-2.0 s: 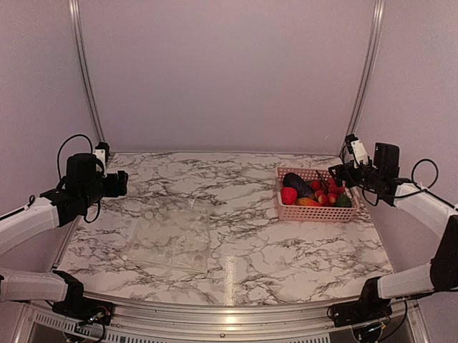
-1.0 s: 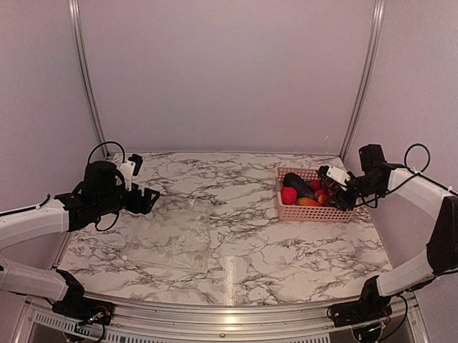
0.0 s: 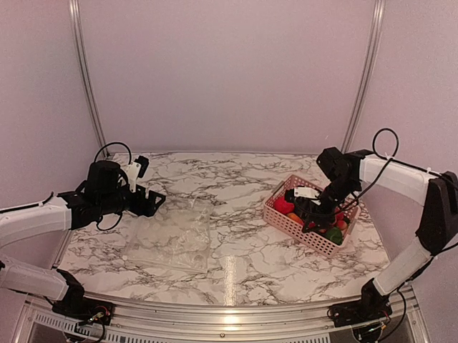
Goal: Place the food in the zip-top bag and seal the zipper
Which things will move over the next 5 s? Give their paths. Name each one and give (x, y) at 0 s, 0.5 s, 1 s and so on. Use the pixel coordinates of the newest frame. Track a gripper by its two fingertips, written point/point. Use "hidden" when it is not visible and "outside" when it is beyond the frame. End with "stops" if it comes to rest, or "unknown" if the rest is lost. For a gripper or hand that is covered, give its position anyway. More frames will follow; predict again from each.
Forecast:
pink perforated basket: (311, 216) (311, 216) (311, 216) (310, 216) (308, 217) (308, 224) stops
orange-red mango: (296, 221) (296, 221) (296, 221) (295, 220) (290, 219) (285, 223) stops
bunch of red lychees: (326, 217) (326, 217) (326, 217) (324, 217) (318, 221) (311, 232) stops
green bell pepper: (333, 236) (333, 236) (333, 236) (331, 236) (319, 239) (305, 248) stops
dark green cucumber: (336, 216) (336, 216) (336, 216) (336, 216) (332, 220) (329, 231) stops
robot's left gripper: (145, 190)/(165, 198) (145, 190)/(165, 198) (146, 191)/(166, 199) (147, 193)/(167, 201) (148, 193)/(168, 201) (139, 192)/(161, 192) (135, 199)/(157, 199) (162, 210)/(177, 230) (167, 245)/(171, 264) (167, 249)/(170, 266) (166, 247)/(168, 263)
robot's right gripper: (304, 231)/(304, 218) (315, 172)/(318, 168) (317, 184)/(321, 180) (317, 188)/(320, 185) (321, 192)/(322, 192) (330, 206)/(332, 205) (327, 196)/(338, 194) (335, 186)/(350, 181) (336, 190)/(349, 187) stops

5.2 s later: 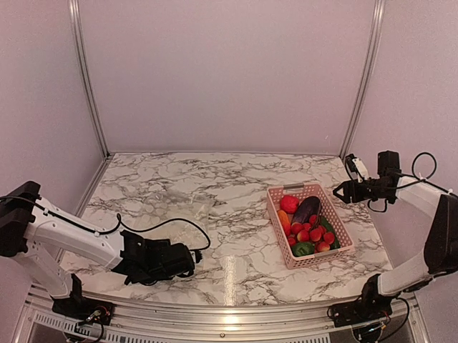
clear zip-top bag: (174, 229) (172, 229) (172, 228) (208, 205) (230, 185) (224, 173) (214, 172) (214, 179) (214, 176) (212, 169) (212, 166)
robot's left gripper: (165, 245)/(168, 264) (161, 246)/(164, 264) (159, 243)/(161, 254) (179, 224)/(179, 224) (209, 190)/(209, 190) (201, 179)/(201, 179) (211, 170)/(211, 170) (215, 174)/(215, 174) (199, 175)/(213, 170) (203, 173)/(215, 169) (196, 165)/(196, 165)
robot's right gripper: (334, 192)/(347, 189) (334, 192)/(346, 189) (333, 193)/(345, 190) (335, 178)/(345, 175) (285, 159)/(292, 151) (244, 160)/(249, 146) (218, 165)/(228, 148) (219, 161)/(228, 154) (220, 155)/(220, 155) (218, 155)/(218, 155) (230, 151)/(230, 151)

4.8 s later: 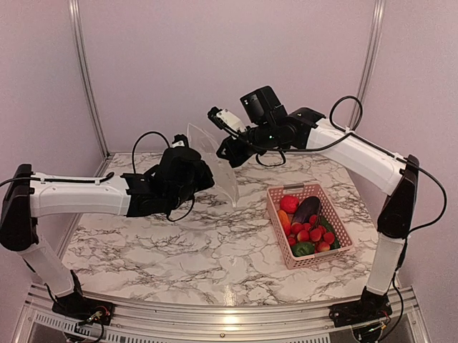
clear zip-top bag: (210, 168) (214, 164) (204, 162) (182, 175) (196, 202) (207, 198) (210, 196) (213, 189) (218, 185) (234, 174) (236, 177)
red apple: (289, 204) (289, 204) (289, 204) (289, 204) (289, 204) (289, 204) (289, 204) (289, 203) (295, 186) (286, 163) (266, 139)
robot's left gripper: (203, 170)/(207, 168) (194, 159)/(194, 159) (194, 160)/(194, 160) (165, 165)/(165, 165) (198, 198)/(198, 198) (205, 188)/(205, 188) (205, 187)/(205, 187) (207, 183)/(207, 183) (209, 176)/(209, 176) (223, 165)/(223, 165) (227, 168)/(227, 168)
robot's right gripper: (218, 155)/(218, 155) (241, 146)/(242, 145) (226, 159)/(233, 151) (303, 171)/(310, 162) (316, 188)/(322, 183) (291, 200)/(299, 192) (287, 206)/(296, 197) (287, 209)/(296, 200) (294, 191)/(301, 182) (287, 168)/(289, 159) (268, 146)/(268, 137)

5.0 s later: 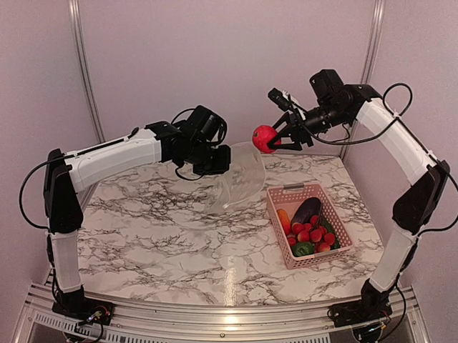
clear zip-top bag: (236, 177) (229, 181) (229, 183) (220, 168) (214, 177) (216, 176) (217, 176) stops
red apple: (266, 139) (253, 156) (227, 189) (221, 197) (206, 210) (211, 209) (214, 208) (215, 209) (213, 209) (213, 210) (212, 206)
purple eggplant: (306, 212) (306, 212) (306, 212) (306, 212) (306, 212) (304, 211) (301, 209) (300, 209) (292, 209) (290, 210) (294, 187)
robot's left gripper: (227, 168)/(227, 168) (233, 155)/(233, 155) (234, 158)/(234, 158) (200, 151)/(200, 151) (201, 159)/(201, 159) (207, 163)/(207, 163) (208, 164)/(208, 164) (209, 166)/(209, 166) (208, 164)/(208, 164) (208, 165)/(208, 165) (212, 162)/(212, 162)
robot's right gripper: (268, 146)/(268, 137) (246, 168)/(248, 158) (243, 174)/(247, 154) (309, 150)/(318, 137) (324, 191)/(332, 184) (322, 205)/(331, 200) (314, 201)/(323, 199) (303, 202)/(314, 200) (292, 206)/(306, 203) (287, 205)/(297, 205) (292, 192)/(301, 189)

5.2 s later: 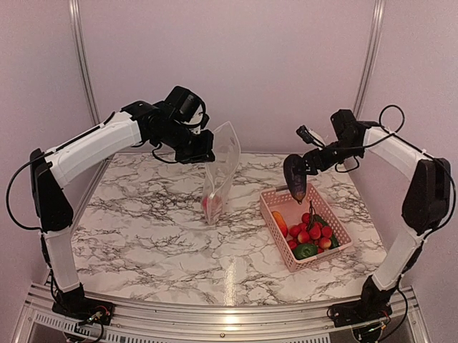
clear zip-top bag: (220, 172) (227, 174) (230, 178) (229, 179) (226, 179) (225, 178) (230, 180) (222, 189) (214, 192) (215, 190) (214, 188)
red apple: (212, 204) (219, 207) (223, 205) (225, 201) (217, 203) (211, 207) (215, 210) (199, 211) stops
purple eggplant: (296, 177) (261, 131) (234, 124) (237, 131) (236, 142) (234, 158) (230, 197) (218, 205) (214, 209) (213, 205) (212, 203)
robot's left gripper: (214, 160)/(214, 160) (218, 161)/(218, 161) (223, 163)/(223, 163) (221, 152)/(221, 152) (220, 152)/(220, 152) (219, 155)/(219, 155) (217, 162)/(217, 162) (209, 168)/(209, 168) (201, 170)/(201, 170) (200, 168)/(200, 168) (198, 167)/(198, 167)
robot's right gripper: (294, 172)/(302, 168) (267, 128)/(273, 118) (236, 122)/(245, 104) (237, 133)/(247, 116) (237, 150)/(246, 132) (234, 151)/(244, 134) (232, 157)/(245, 132) (252, 127)/(266, 107) (283, 168)/(291, 155) (281, 198)/(287, 191) (281, 221)/(287, 217)

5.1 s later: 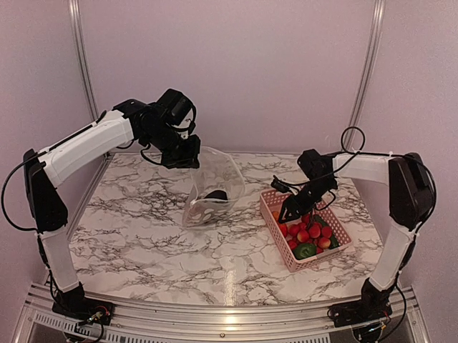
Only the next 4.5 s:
orange-red mango: (280, 224) (280, 219) (278, 211) (280, 196) (265, 175) (244, 156) (228, 164) (218, 186) (208, 216) (209, 216)
robot's left gripper: (197, 166)/(197, 166) (197, 166)/(197, 166) (197, 166)/(197, 166) (197, 166)/(197, 166) (197, 171)/(197, 171) (201, 167)/(201, 167) (205, 167)/(205, 167) (206, 167)/(206, 167) (208, 168)/(208, 168) (206, 171)/(214, 168)
robot's right gripper: (280, 221)/(287, 218) (276, 223)/(286, 220) (273, 214)/(281, 212) (278, 201)/(284, 197) (276, 172)/(280, 166) (240, 168)/(242, 157) (223, 177)/(226, 167) (222, 185)/(226, 170) (239, 201)/(236, 183) (234, 207)/(234, 206)

